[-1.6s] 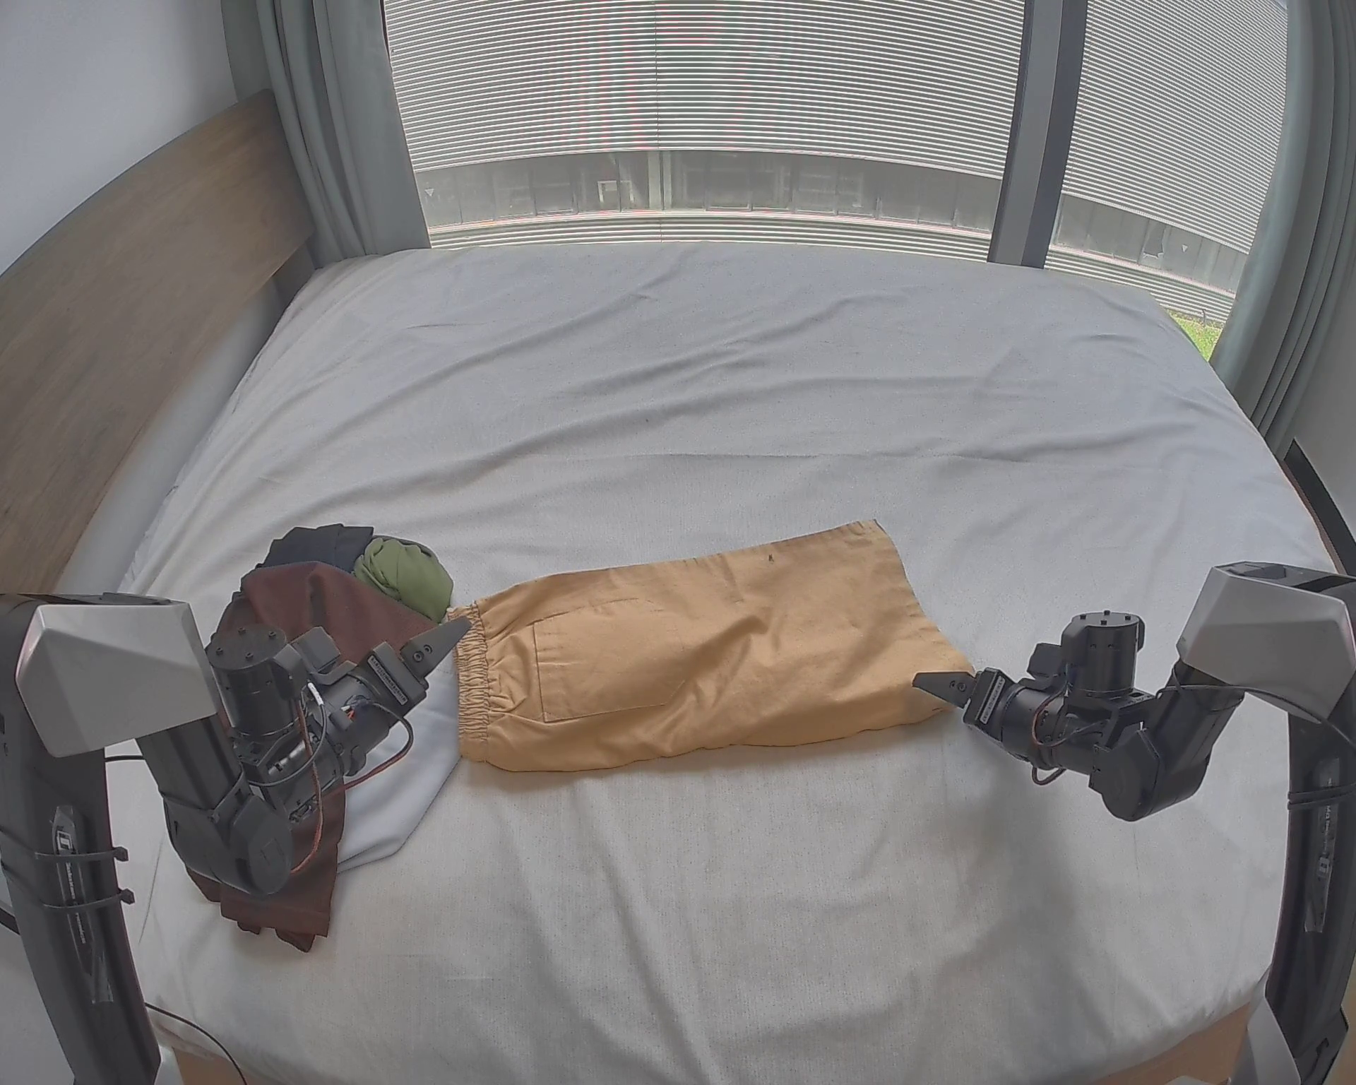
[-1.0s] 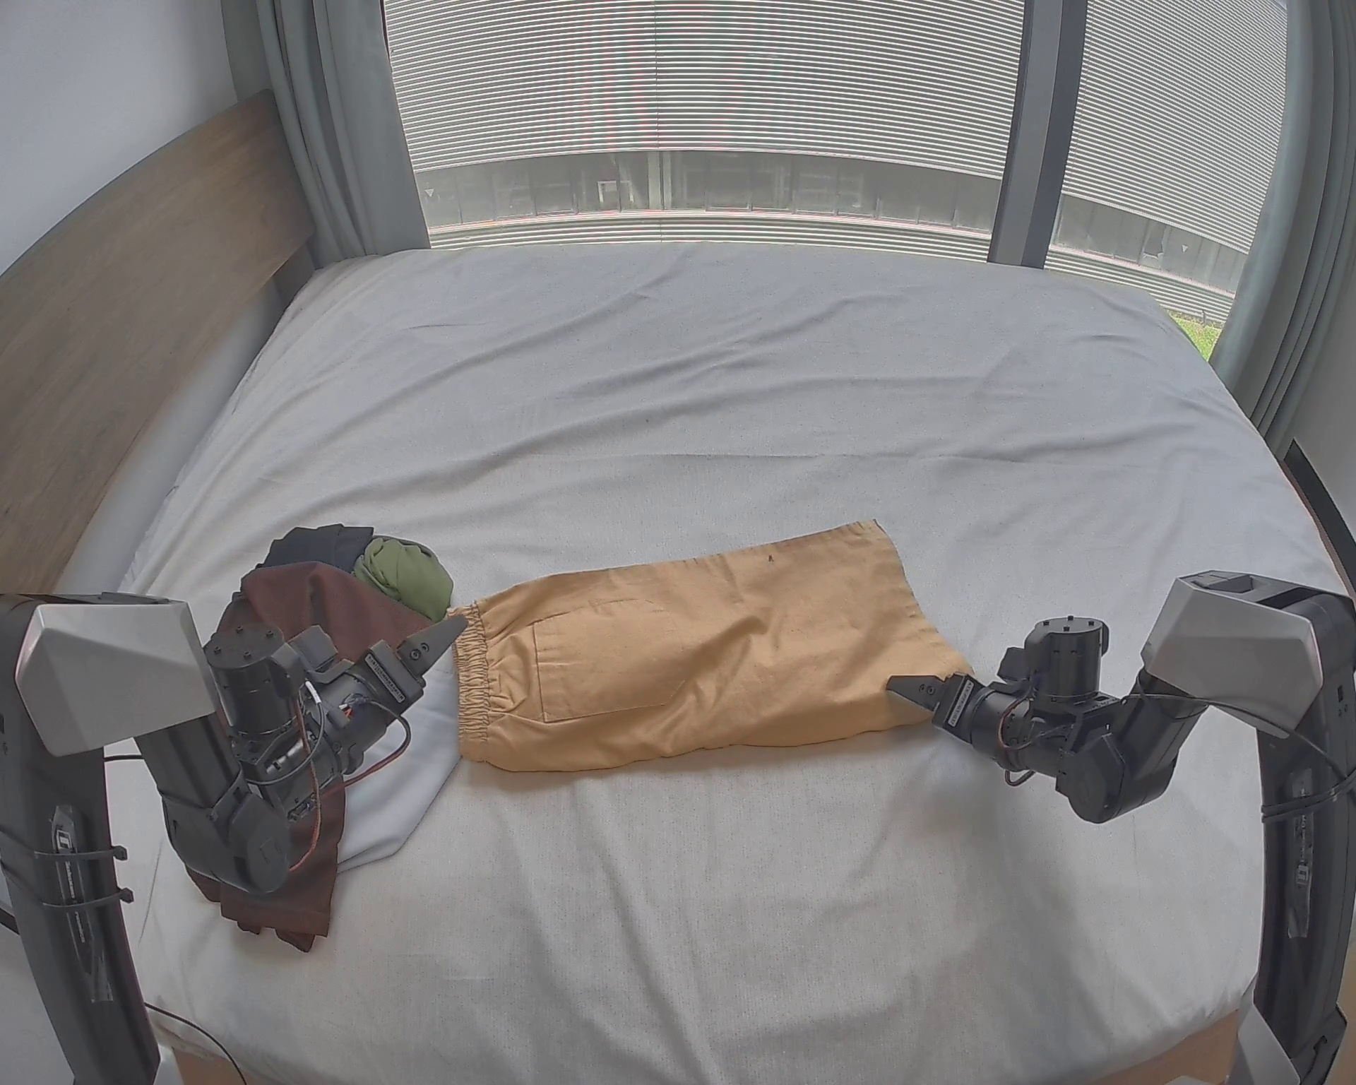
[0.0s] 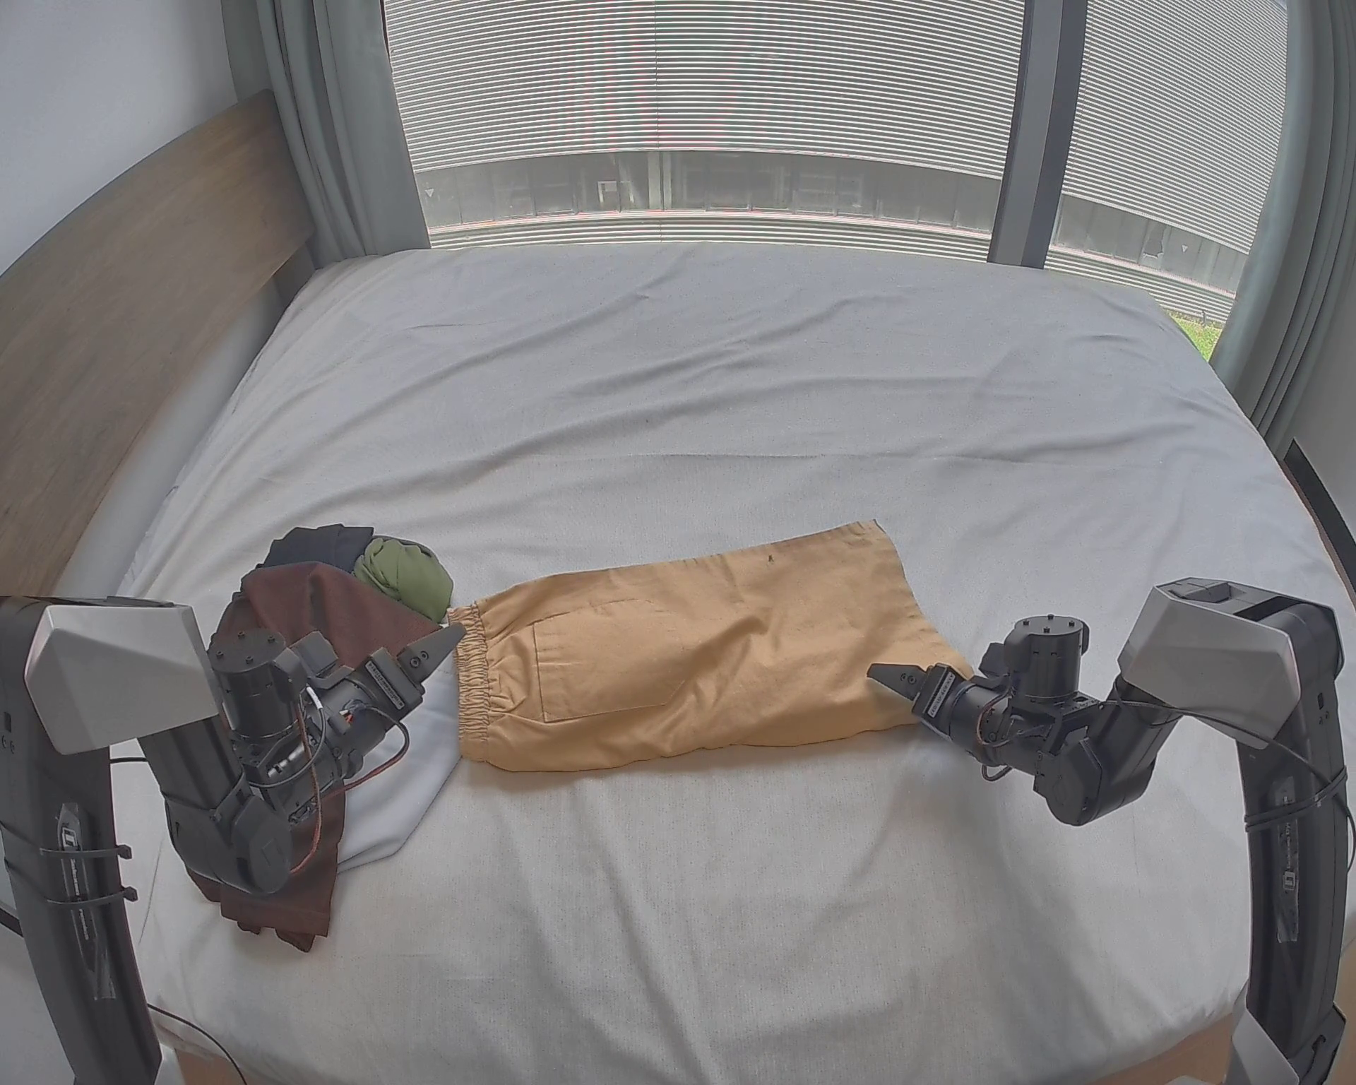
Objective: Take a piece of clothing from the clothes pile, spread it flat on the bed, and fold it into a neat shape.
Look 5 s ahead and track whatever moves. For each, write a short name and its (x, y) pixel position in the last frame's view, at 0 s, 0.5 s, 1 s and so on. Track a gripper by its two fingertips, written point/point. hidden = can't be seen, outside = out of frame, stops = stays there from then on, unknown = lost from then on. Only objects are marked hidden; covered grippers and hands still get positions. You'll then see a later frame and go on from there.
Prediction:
tan shorts: (714, 653) (714, 660) (714, 667) (746, 714) (782, 760) (799, 783) stops
robot's left gripper: (411, 673)/(460, 629) (412, 676)/(461, 632) (413, 676)/(461, 633) (415, 684)/(463, 641) (416, 685)/(465, 643) (418, 688)/(467, 645) (426, 690)/(476, 649) (457, 734)/(514, 703) (499, 782)/(557, 748) (519, 801)/(580, 767) (552, 789)/(613, 752)
robot's right gripper: (873, 667)/(925, 705) (900, 680)/(903, 682) (910, 719)/(913, 721) (948, 789)/(953, 790) (986, 867)/(991, 866) (995, 887)/(1000, 887) (924, 956)/(1004, 939) (847, 884)/(925, 859) (841, 816)/(917, 804) (847, 804)/(922, 794) (846, 802)/(921, 792)

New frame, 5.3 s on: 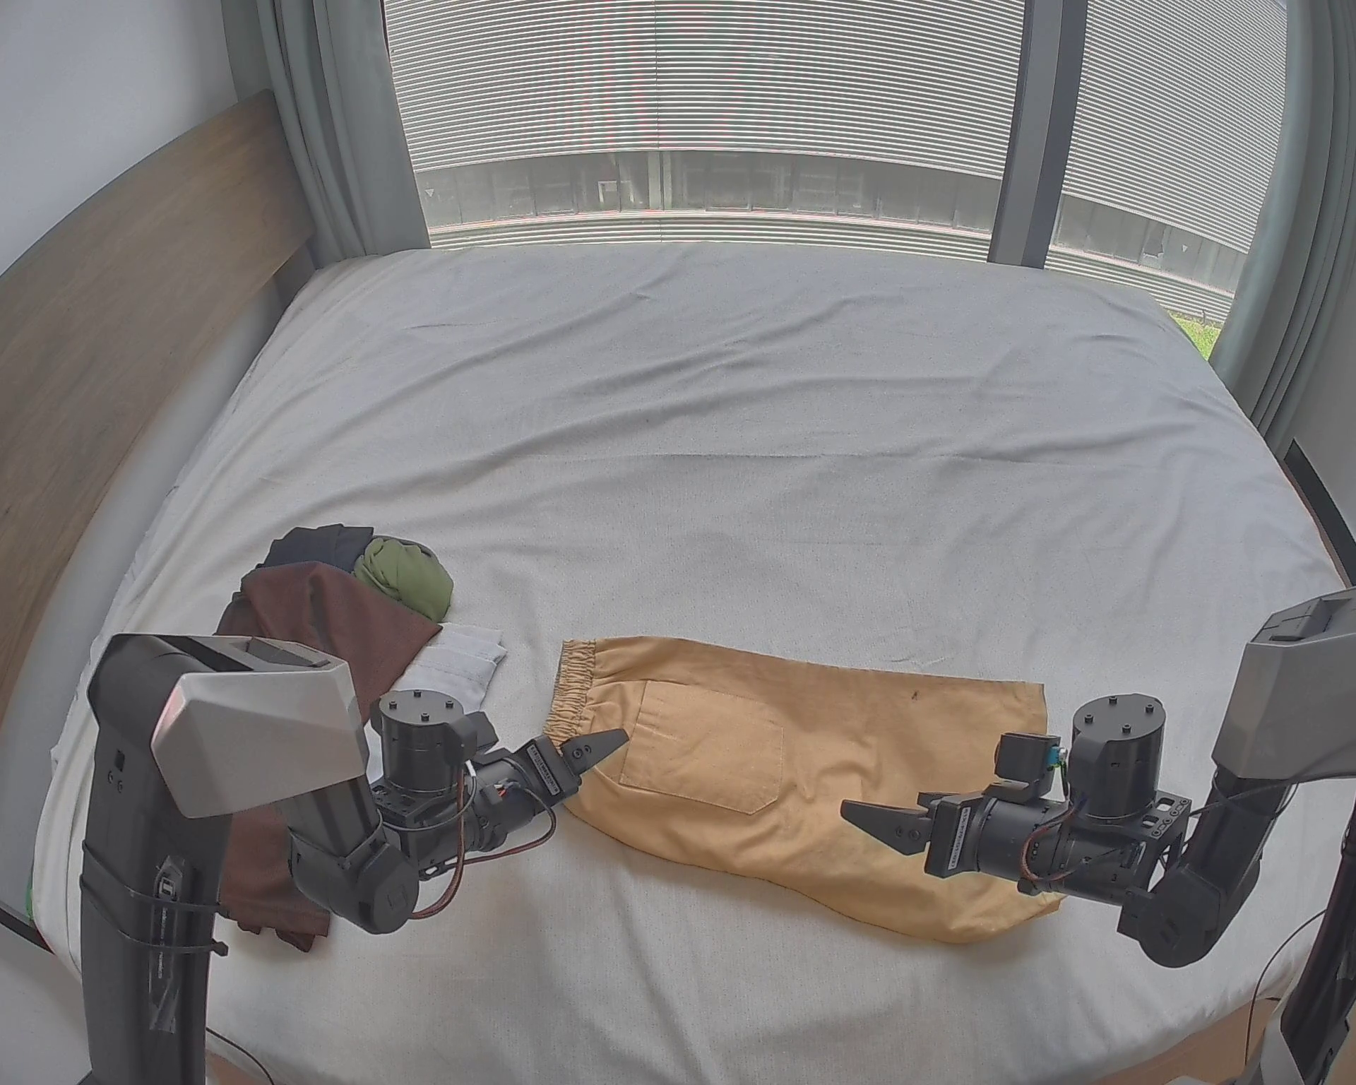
tan shorts: (807, 782) (807, 782) (807, 782) (805, 782) (787, 786) (731, 793) (690, 797) (696, 800) (724, 801) (760, 802) (785, 810)
robot's left gripper: (562, 773)/(622, 735) (551, 786)/(613, 746) (552, 763)/(616, 723) (568, 754)/(622, 720) (567, 751)/(578, 745) (501, 750)/(512, 743) (455, 749)/(465, 742) (460, 746)/(472, 740) (537, 718)/(549, 714) (621, 701)/(635, 697) (700, 715)/(715, 711)
robot's right gripper: (847, 800)/(922, 790) (847, 797)/(922, 788) (846, 788)/(920, 779) (844, 791)/(919, 781) (841, 797)/(916, 786) (837, 810)/(912, 799) (834, 813)/(909, 802) (831, 812)/(906, 800) (848, 782)/(921, 774) (898, 708)/(967, 709) (915, 675)/(981, 681)

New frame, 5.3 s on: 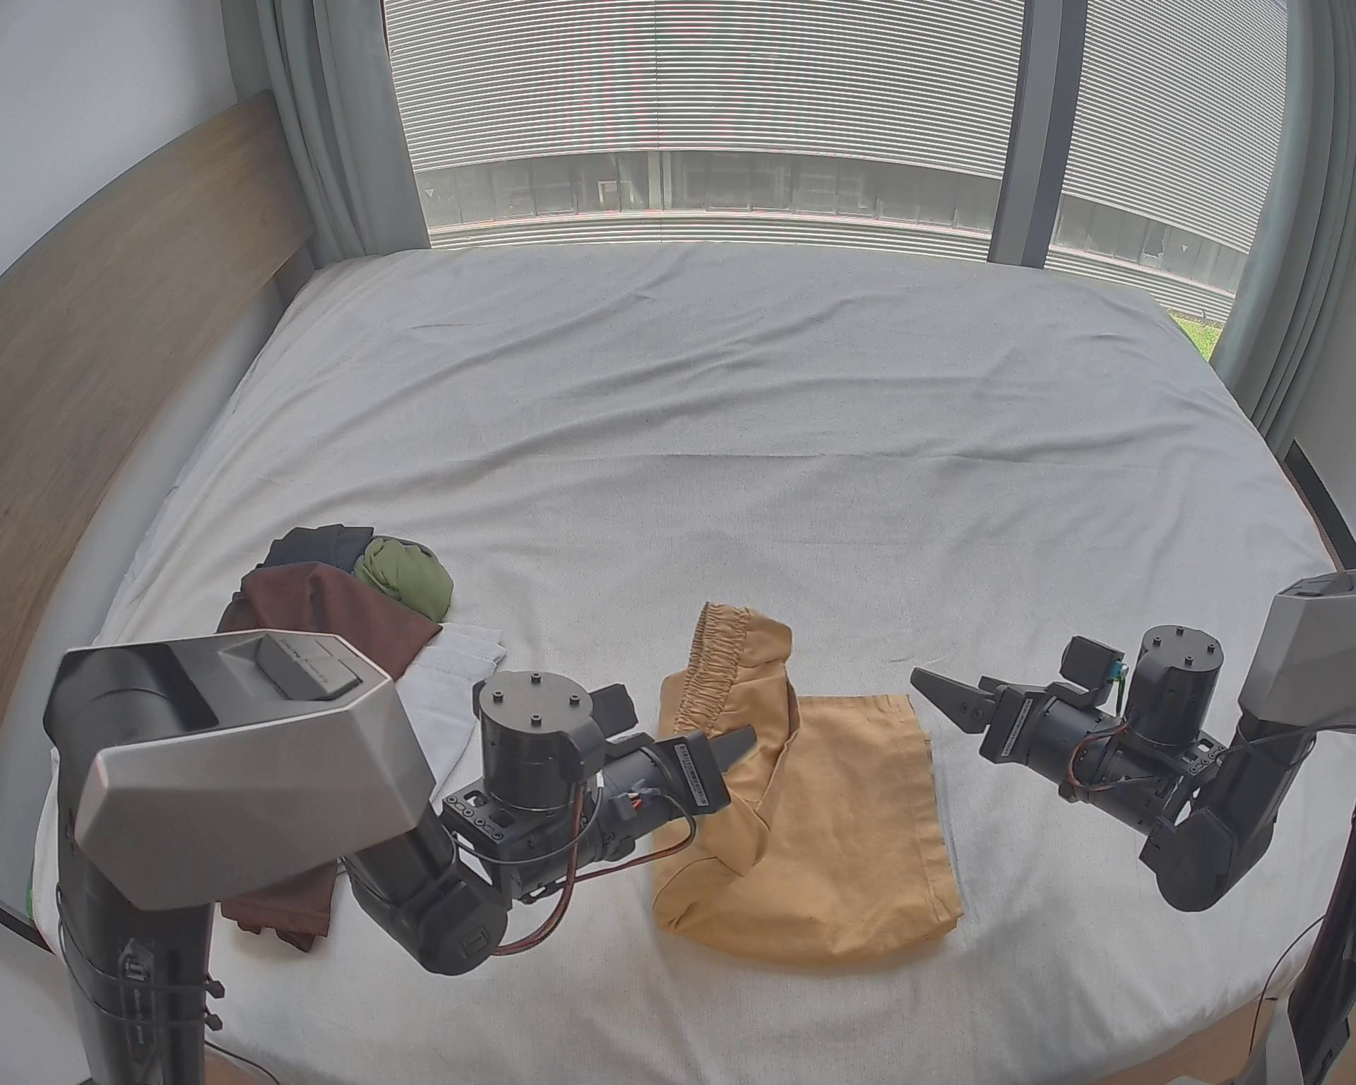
robot's left gripper: (733, 732)/(747, 729) (769, 784)/(784, 783) (783, 798)/(799, 796) (798, 799)/(813, 798) (773, 812)/(865, 806) (686, 788)/(772, 778) (527, 748)/(605, 745) (436, 753)/(507, 761) (440, 776)/(510, 783) stops
robot's right gripper: (919, 668)/(985, 675) (922, 665)/(988, 673) (922, 665)/(988, 673) (922, 665)/(988, 673) (923, 665)/(988, 673) (918, 674)/(984, 682) (908, 690)/(975, 695) (907, 781)/(977, 782) (914, 862)/(986, 860) (903, 889)/(977, 890) (862, 900)/(938, 898)

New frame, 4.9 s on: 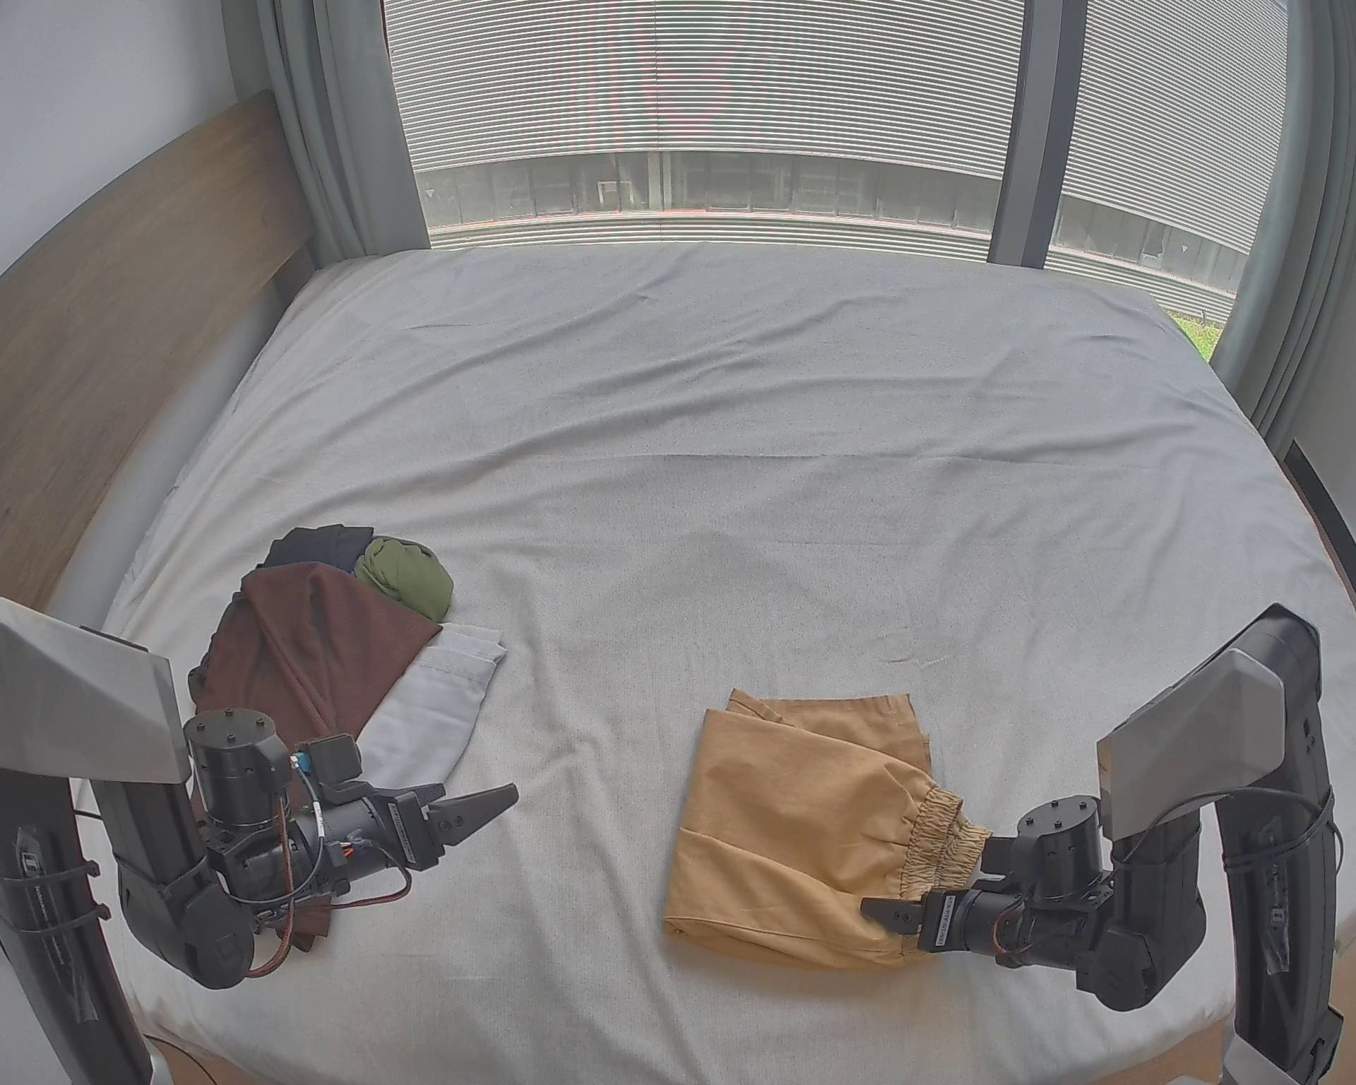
tan shorts: (816, 833) (816, 833) (814, 834) (809, 832) (801, 807) (794, 788) (785, 721) (775, 642) (750, 604) (724, 566) (712, 550)
robot's right gripper: (866, 899)/(942, 898) (835, 899)/(910, 904) (854, 898)/(889, 901) (861, 890)/(875, 891) (852, 816)/(866, 818) (847, 767)/(861, 769) (832, 697)/(846, 700) (818, 581)/(831, 587) (792, 498)/(806, 506) (757, 476)/(770, 483) (751, 487)/(762, 493)

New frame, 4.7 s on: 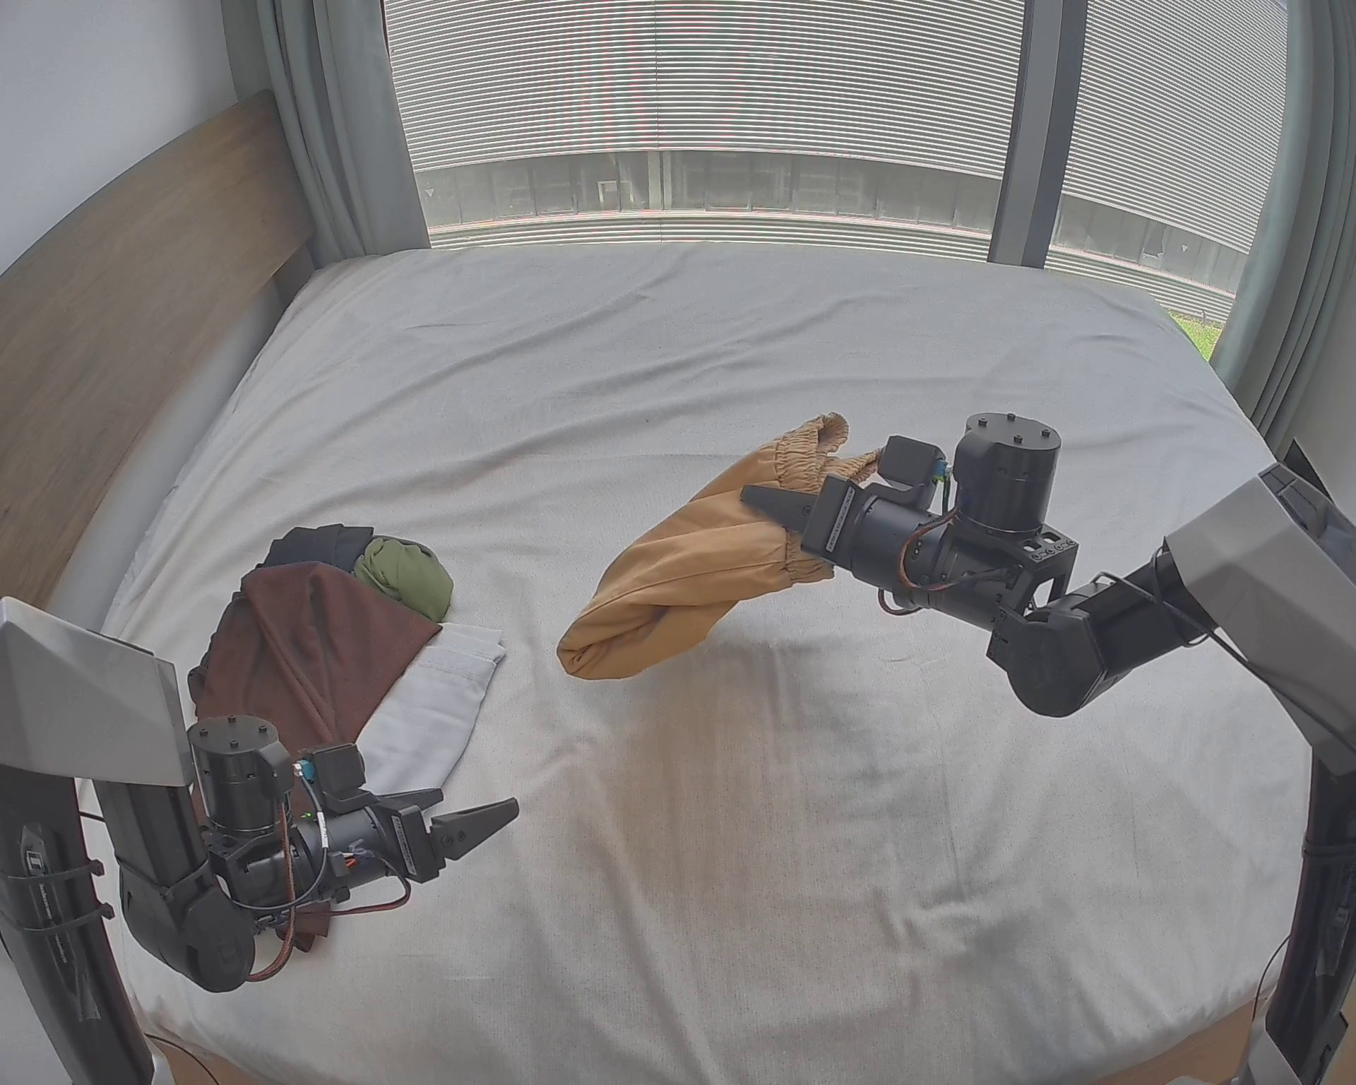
tan shorts: (714, 551) (710, 549) (706, 548) (709, 568) (722, 620) (734, 662) stops
robot's left gripper: (441, 791)/(513, 804) (439, 791)/(509, 804) (437, 791)/(508, 804) (430, 789)/(500, 801) (428, 787)/(497, 799) (428, 786)/(497, 798) (428, 784)/(497, 796) (428, 779)/(497, 791) stops
robot's right gripper: (748, 485)/(760, 491) (746, 493)/(756, 498) (746, 469)/(756, 475) (733, 532)/(744, 536) (785, 629)/(795, 632) (787, 663)/(799, 666) (808, 633)/(860, 649) (843, 550)/(893, 571) (765, 605)/(821, 618) (766, 643)/(821, 655) (769, 637)/(828, 649)

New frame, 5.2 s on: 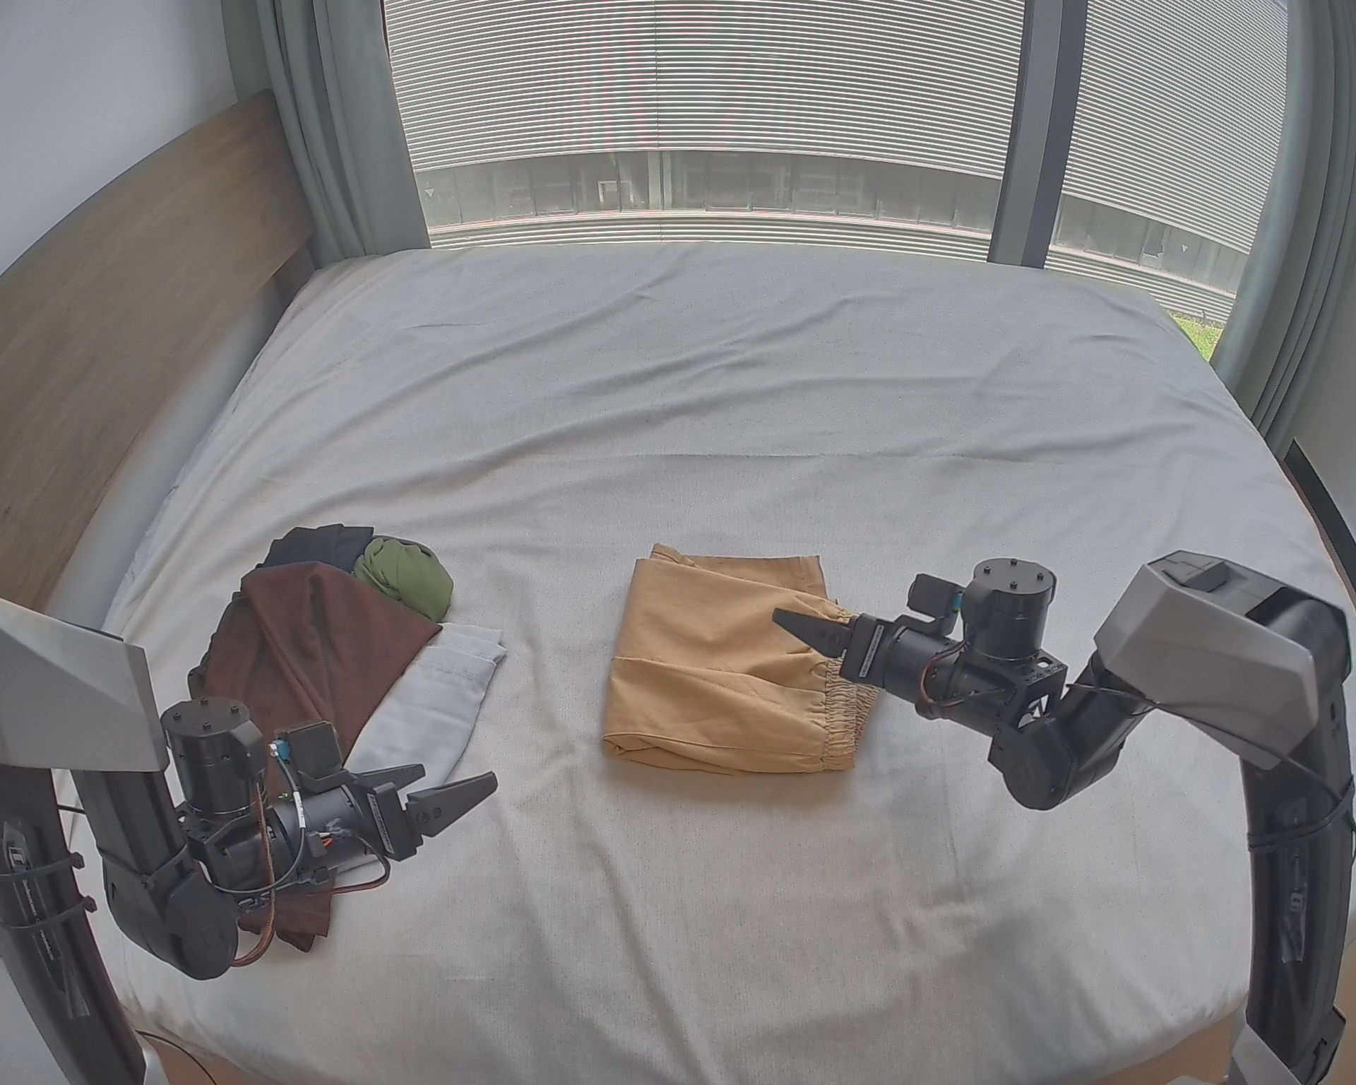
robot's left gripper: (422, 767)/(491, 779) (398, 665)/(462, 674) (323, 582)/(368, 623) (341, 701)/(349, 849) (240, 847)/(248, 989) (97, 890)/(125, 1009) (58, 871)/(139, 973) (33, 891)/(126, 926) (57, 909)/(153, 949) stops
robot's right gripper: (778, 609)/(838, 622) (882, 531)/(943, 545) (1146, 523)/(1187, 531) (1257, 634)/(1293, 607) (1272, 818)/(1310, 767) (1286, 897)/(1334, 853) (1309, 874)/outside (1292, 891)/outside stops

